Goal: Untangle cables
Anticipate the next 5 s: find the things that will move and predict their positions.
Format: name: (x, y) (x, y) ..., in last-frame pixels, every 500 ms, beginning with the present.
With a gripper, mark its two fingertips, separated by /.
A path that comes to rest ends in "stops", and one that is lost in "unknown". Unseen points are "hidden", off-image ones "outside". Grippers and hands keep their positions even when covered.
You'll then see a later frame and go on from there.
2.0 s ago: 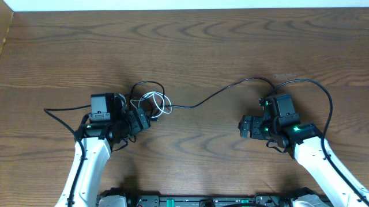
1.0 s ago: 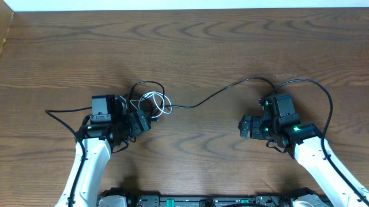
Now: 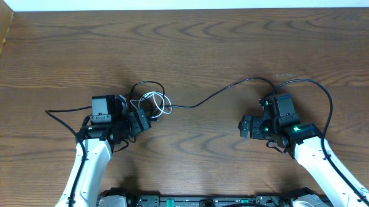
robot's left gripper: (126, 128)/(149, 118) (126, 128)/(149, 118) (126, 128)/(149, 118) (136, 123)/(137, 123) (136, 118)/(136, 118) (136, 118)/(137, 118) (136, 118)/(137, 118) (136, 120)/(137, 119) (135, 119)/(137, 118) (131, 122)/(142, 118) (127, 123)/(146, 116)
robot's right gripper: (240, 125)/(266, 128) (240, 125)/(266, 128) (240, 125)/(266, 128) (240, 125)/(266, 128) (240, 125)/(266, 128) (240, 125)/(266, 128) (240, 121)/(265, 125) (239, 116)/(262, 128) (230, 121)/(252, 133) (216, 129)/(239, 134) (217, 130)/(240, 136)

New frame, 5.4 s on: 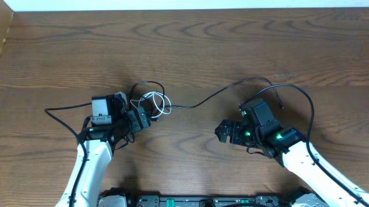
robot's left gripper: (125, 123)/(148, 114) (124, 123)/(147, 115) (124, 123)/(146, 115) (124, 123)/(146, 115) (128, 123)/(151, 115) (135, 120)/(159, 115) stops
robot's right gripper: (217, 131)/(240, 136) (216, 130)/(240, 136) (216, 130)/(240, 135) (216, 130)/(240, 135) (214, 129)/(237, 133) (205, 130)/(227, 132) (186, 131)/(207, 129) (193, 128)/(217, 128) (197, 128)/(221, 128) stops

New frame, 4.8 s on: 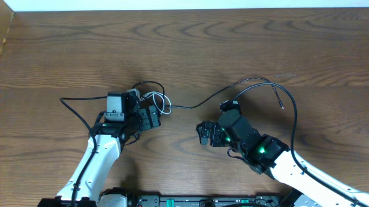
robot's left gripper: (135, 119)/(159, 113) (135, 119)/(159, 113) (137, 120)/(157, 115) (146, 118)/(147, 118) (147, 120)/(155, 118) (147, 120)/(155, 118) (146, 123)/(155, 121) (124, 109)/(147, 104) (124, 106)/(146, 97) (134, 102)/(151, 95) (130, 96)/(151, 89)
robot's right gripper: (198, 127)/(223, 128) (200, 126)/(225, 127) (202, 125)/(227, 127) (203, 124)/(229, 125) (210, 124)/(227, 125) (219, 125)/(220, 125) (220, 125)/(220, 125) (220, 125)/(220, 125) (209, 124)/(232, 125) stops

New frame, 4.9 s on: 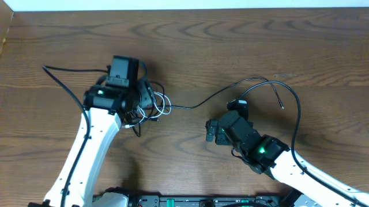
white cable: (152, 107) (152, 107) (152, 107) (152, 107) (152, 107) (152, 109) (152, 110) (153, 110) (161, 104) (164, 105) (160, 115)
robot's left gripper: (128, 99)/(149, 91) (142, 102)/(160, 96) (156, 106)/(173, 101) (159, 104)/(177, 98) (159, 105)/(174, 97) (161, 108)/(176, 101) (164, 105)/(174, 100) (175, 102)/(175, 102) (181, 98)/(182, 97) (178, 94)/(179, 94) (177, 99)/(177, 99)

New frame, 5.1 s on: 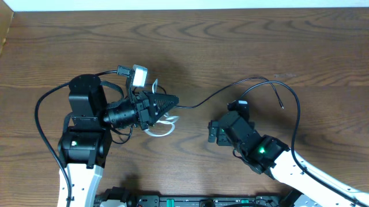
white cable: (160, 117) (168, 114) (162, 126) (164, 124) (167, 119) (175, 117) (182, 111) (190, 105) (180, 105) (182, 106) (182, 108)
robot's left gripper: (177, 99)/(177, 99) (177, 100)/(177, 100) (167, 98)/(167, 98) (166, 98)/(166, 97) (166, 98)/(166, 97) (171, 92)/(171, 91) (175, 93)/(175, 92) (171, 89)/(171, 89) (161, 91)/(161, 91) (161, 93)/(161, 93) (162, 96)/(162, 96)
robot's right gripper: (211, 124)/(237, 126) (206, 122)/(233, 122) (188, 136)/(210, 124) (186, 138)/(207, 126) (182, 133)/(203, 124) (180, 125)/(201, 118) (187, 115)/(208, 111) (230, 113)/(253, 121) (248, 113)/(269, 125) stops

